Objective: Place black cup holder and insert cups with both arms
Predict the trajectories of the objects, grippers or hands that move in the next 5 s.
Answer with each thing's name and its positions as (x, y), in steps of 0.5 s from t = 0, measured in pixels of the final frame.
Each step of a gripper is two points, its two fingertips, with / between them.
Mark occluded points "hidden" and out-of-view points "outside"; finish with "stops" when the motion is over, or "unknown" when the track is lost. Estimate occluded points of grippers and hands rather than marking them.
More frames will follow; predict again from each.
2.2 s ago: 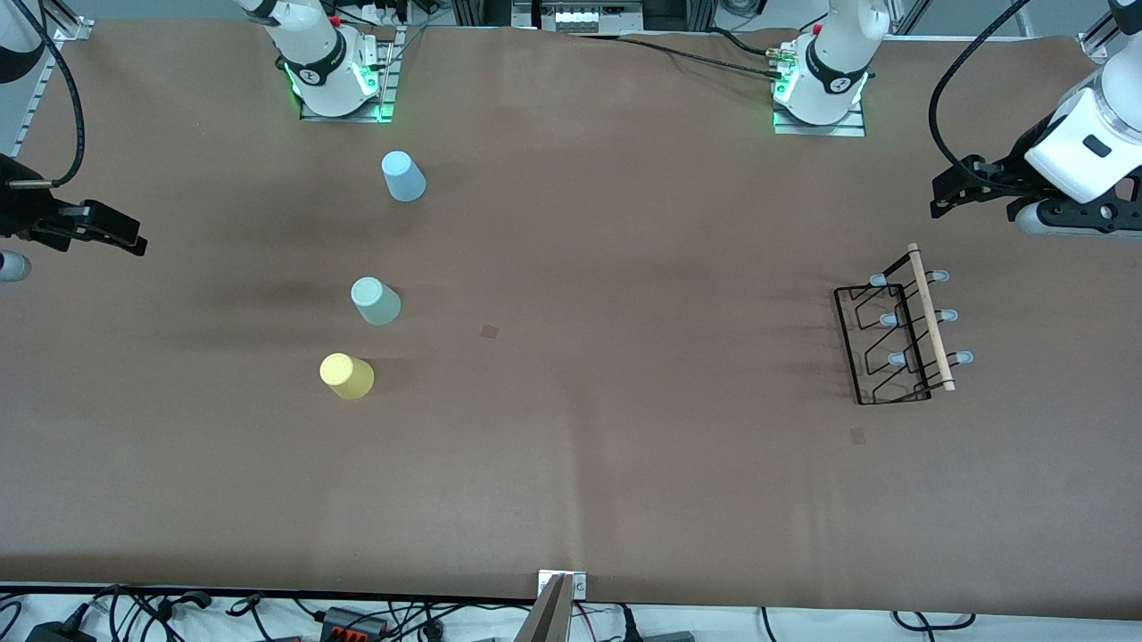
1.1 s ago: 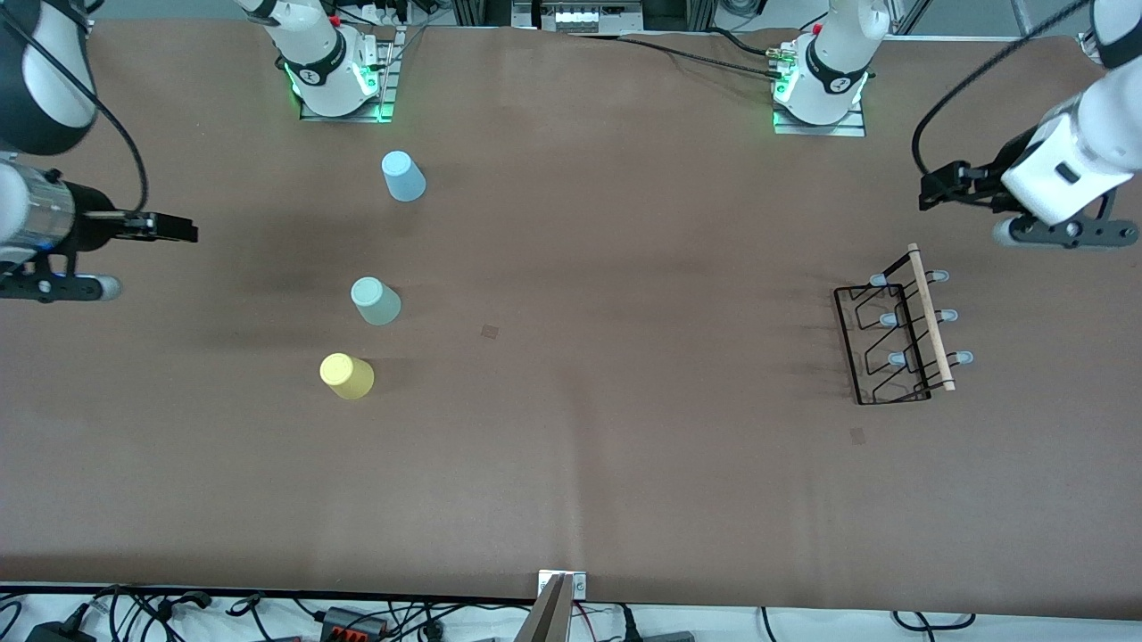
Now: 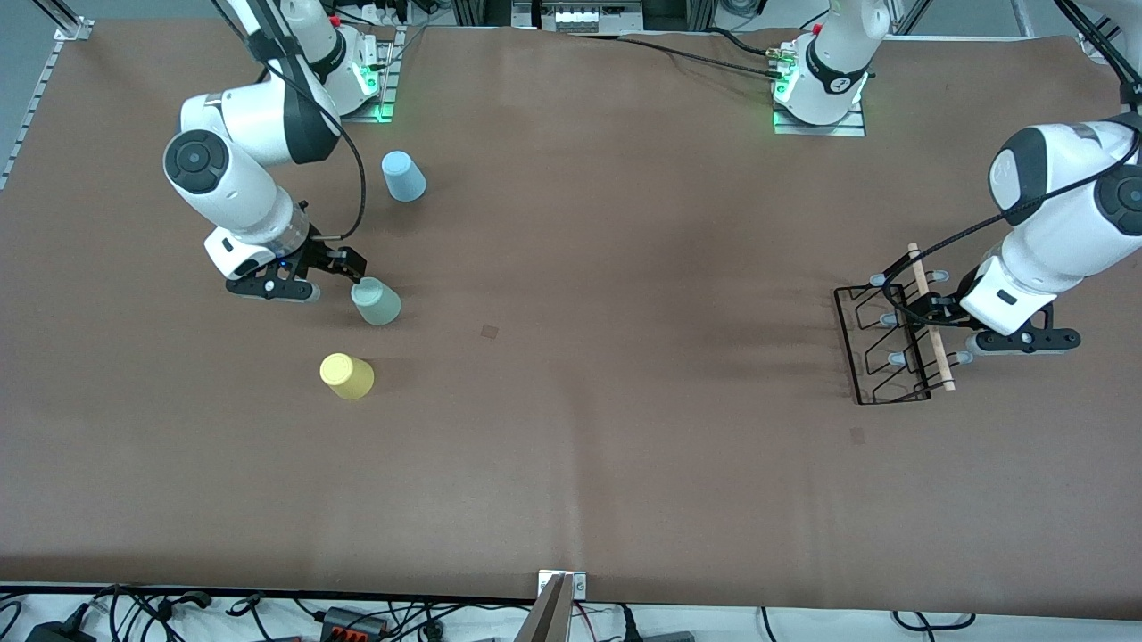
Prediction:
black wire cup holder with wooden handle: (899, 332) (899, 332) (900, 333) (889, 335) (823, 325) (756, 316) (706, 303) (656, 289) (606, 276) stops
pale green cup: (375, 301) (375, 301) (375, 301) (375, 301) (374, 301) (373, 301) (364, 288) (355, 274) (345, 260) (350, 257) (409, 233)
robot's left gripper: (915, 327)/(972, 325) (914, 331)/(954, 329) (918, 332)/(938, 332) (931, 338)/(940, 338) (913, 341)/(923, 342) (768, 314)/(778, 316) (638, 284)/(647, 286) (601, 270)/(610, 271) (599, 270)/(608, 271) (590, 278)/(631, 282) (709, 285)/(772, 293)
robot's right gripper: (305, 274)/(354, 279) (321, 299)/(368, 303) (329, 301)/(375, 304) (341, 299)/(386, 302) (345, 295)/(391, 297) (350, 294)/(383, 295) (320, 255)/(356, 255) (317, 248)/(354, 247) (319, 249)/(355, 248) (319, 248)/(355, 249) (378, 222)/(414, 231)

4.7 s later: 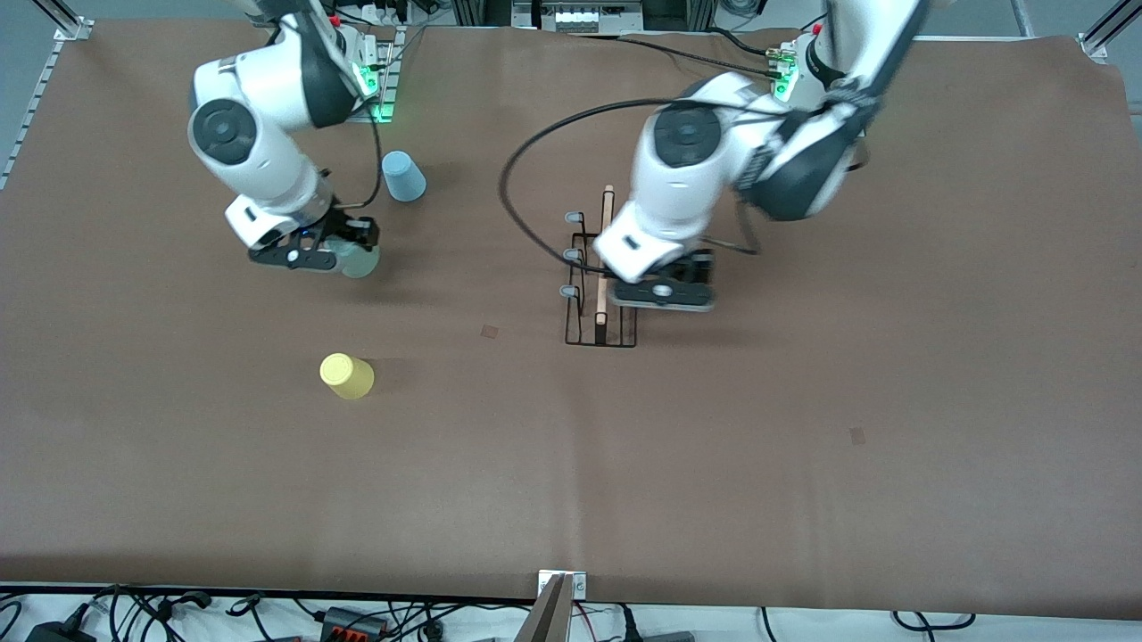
pale green cup: (355, 255) (461, 212) (538, 208) (571, 211) (571, 214) (572, 230) stops
robot's left gripper: (625, 284)/(683, 288) (791, 290)/(857, 303) (879, 248)/(950, 266) (967, 243)/(1042, 253) (953, 237)/(1026, 243) (957, 234)/(1030, 239) (956, 237)/(1028, 242) (955, 237)/(1028, 242) (954, 237)/(1028, 242) (950, 232)/(1023, 237) (945, 230)/(1017, 236)
robot's right gripper: (332, 243)/(368, 246) (442, 195)/(476, 207) (531, 191)/(561, 208) (559, 191)/(588, 207) (557, 194)/(588, 212) (488, 235)/(534, 255) (317, 320)/(370, 324) (293, 359)/(345, 356) (314, 369)/(363, 363) stops

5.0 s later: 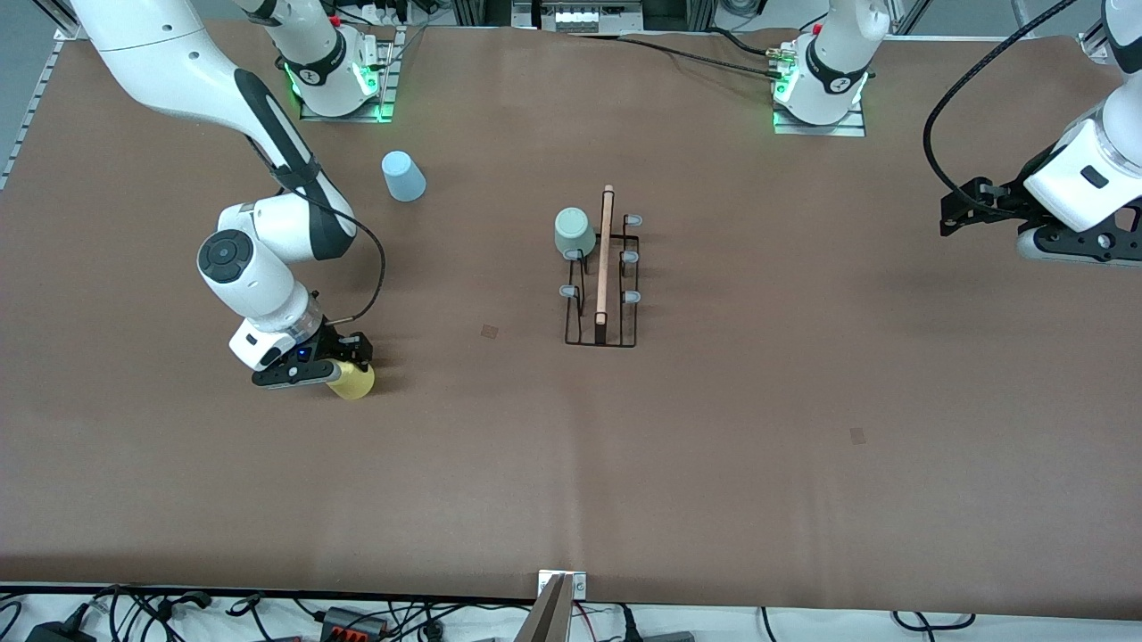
yellow cup: (346, 374) (335, 381) (413, 325) (524, 291) (545, 292) (560, 296) (573, 300) stops
robot's right gripper: (321, 373)/(363, 368) (311, 381)/(346, 375) (384, 314)/(422, 317) (509, 273)/(544, 284) (534, 274)/(568, 285) (548, 278)/(582, 289) (480, 288)/(532, 305) (262, 268)/(326, 279) (57, 250)/(130, 256) (32, 213)/(108, 220) (81, 226)/(154, 228)

